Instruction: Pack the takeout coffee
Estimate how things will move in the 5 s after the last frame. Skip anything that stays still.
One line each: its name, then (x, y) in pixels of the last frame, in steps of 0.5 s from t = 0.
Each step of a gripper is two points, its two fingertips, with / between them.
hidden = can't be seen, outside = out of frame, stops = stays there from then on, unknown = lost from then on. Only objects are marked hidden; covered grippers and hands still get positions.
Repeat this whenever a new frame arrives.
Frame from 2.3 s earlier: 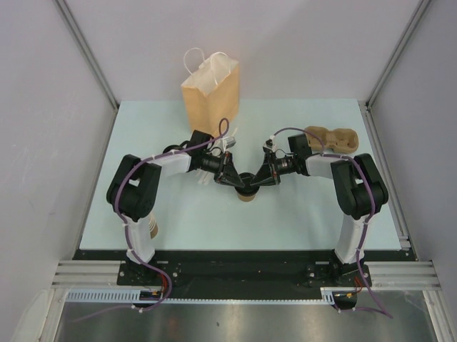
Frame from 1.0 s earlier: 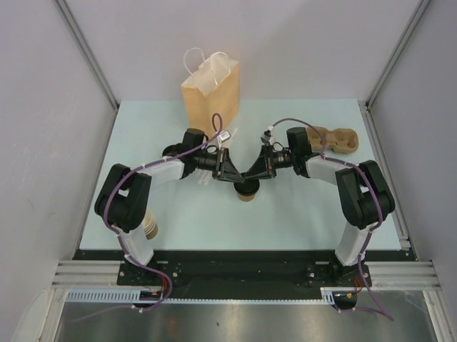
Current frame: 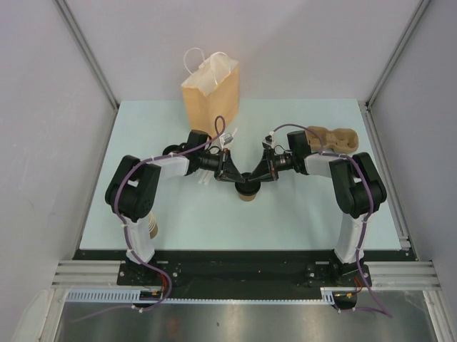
robot's left gripper: (244, 182)/(244, 182) (245, 181)/(245, 181) (246, 176)/(246, 176) (248, 185)/(248, 185) (247, 184)/(247, 184) (249, 174)/(249, 174) (248, 176)/(248, 176) (245, 176)/(246, 176) (235, 165)/(242, 165) (227, 154)/(241, 171) (242, 165)/(255, 183)
robot's right gripper: (249, 179)/(249, 180) (247, 180)/(247, 182) (245, 181)/(245, 182) (249, 187)/(250, 188) (249, 187)/(249, 188) (247, 186)/(248, 187) (247, 186)/(248, 187) (246, 186)/(246, 186) (241, 173)/(247, 178) (271, 159)/(284, 162) (274, 160)/(289, 162)

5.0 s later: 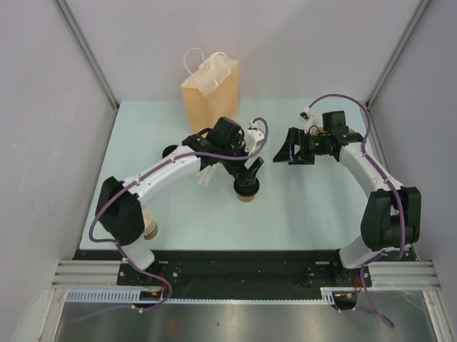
brown coffee cup with black lid: (246, 187) (246, 187) (246, 187) (244, 188) (226, 186) (184, 177) (178, 175) stops
robot's left gripper: (241, 164)/(254, 181) (243, 170)/(257, 188) (243, 174)/(256, 191) (244, 176)/(255, 191) (223, 173)/(236, 187) (176, 165)/(192, 175) (170, 166)/(187, 175) (167, 159)/(187, 169) (154, 117)/(179, 129) (163, 131)/(186, 140) (171, 134)/(192, 144)
robot's right gripper: (274, 160)/(289, 162) (275, 159)/(289, 162) (277, 158)/(291, 161) (277, 158)/(291, 161) (277, 158)/(291, 161) (276, 158)/(290, 161) (276, 158)/(290, 161) (277, 157)/(290, 160) (307, 128)/(328, 121) (331, 134)/(351, 127) (341, 142)/(350, 137)

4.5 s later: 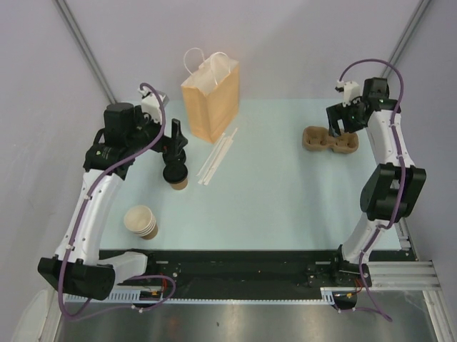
brown pulp cup carrier: (331, 139) (331, 139) (331, 139) (331, 139) (332, 139) (333, 138) (335, 135) (333, 128) (311, 123) (245, 163) (208, 201)
robot's left gripper: (163, 131)/(186, 140) (171, 134)/(192, 144) (171, 135)/(192, 144) (171, 137)/(193, 146) (172, 137)/(193, 146) (172, 138)/(193, 147) (172, 138)/(193, 147) (172, 139)/(193, 148) (174, 136)/(195, 145) (158, 135)/(180, 140) (150, 139)/(171, 141)
robot's right gripper: (331, 134)/(351, 127) (341, 142)/(350, 137) (335, 146)/(342, 143) (333, 146)/(338, 144) (335, 144)/(335, 144) (337, 140)/(337, 140) (338, 141)/(338, 141) (335, 142)/(335, 142) (325, 131)/(325, 131) (246, 166)/(246, 166) (215, 212)/(215, 212)

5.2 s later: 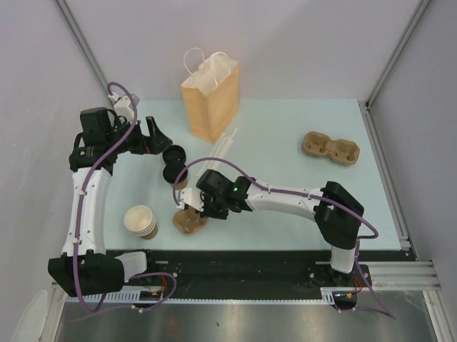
paper bag with white handles: (211, 98) (211, 98) (211, 98) (211, 98) (211, 98) (213, 98) (225, 93) (240, 101) (267, 157) (268, 164) (268, 165)
robot's left gripper: (151, 140)/(171, 141) (152, 143)/(172, 144) (147, 118)/(169, 123) (178, 87)/(191, 108) (186, 73)/(194, 96) (198, 85)/(201, 101) (210, 88)/(210, 88) (253, 100)/(253, 100) (270, 170)/(270, 170) (273, 178)/(273, 180) (258, 146)/(263, 161)
robot's right gripper: (212, 214)/(212, 214) (210, 214)/(210, 214) (214, 203)/(220, 180) (261, 152)/(275, 140) (280, 150)/(295, 143) (285, 148)/(301, 143) (302, 140)/(318, 138) (319, 138)/(335, 138) (324, 149)/(343, 149) (325, 156)/(345, 152) (325, 151)/(345, 147)

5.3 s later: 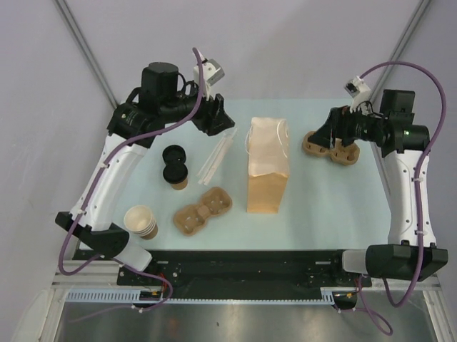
robot's left gripper: (224, 112)/(235, 123) (240, 123)/(250, 133) (248, 130)/(254, 136) (247, 137)/(247, 137) (232, 143)/(232, 143) (237, 149)/(237, 149) (244, 158)/(244, 158) (242, 147)/(248, 149) (235, 129)/(250, 138) (190, 103)/(203, 121) (193, 176)/(189, 199)
robot's right gripper: (309, 138)/(324, 133) (285, 129)/(294, 124) (274, 132)/(279, 129) (289, 128)/(289, 128) (307, 146)/(307, 146) (300, 158)/(300, 158) (289, 163)/(289, 163) (296, 157)/(301, 156) (295, 145)/(307, 142) (313, 136)/(327, 134) (318, 138)/(332, 136)

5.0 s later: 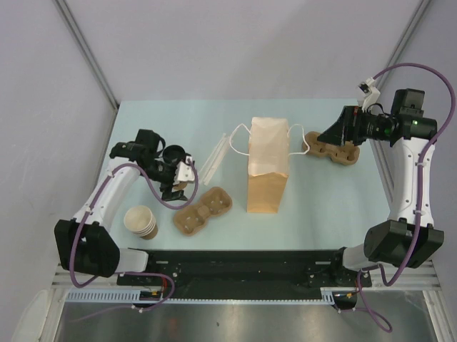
brown pulp cup carrier: (202, 211) (202, 211) (202, 211) (202, 211) (203, 210) (207, 213) (212, 217) (209, 220) (210, 218) stops
robot's left gripper: (193, 176)/(189, 199) (219, 186)/(212, 200) (225, 186)/(219, 196) (224, 187)/(222, 191) (223, 188)/(221, 191) (222, 189)/(222, 189) (215, 188)/(215, 188) (209, 191)/(209, 196) (209, 195)/(209, 195) (209, 189)/(209, 189) (210, 191)/(210, 191)
robot's right gripper: (318, 138)/(332, 136) (317, 143)/(330, 142) (316, 146)/(329, 145) (317, 147)/(330, 147) (321, 142)/(335, 141) (330, 115)/(347, 110) (311, 105)/(328, 96) (309, 103)/(326, 93) (299, 103)/(316, 90) (275, 120)/(287, 100) (271, 125)/(277, 111)

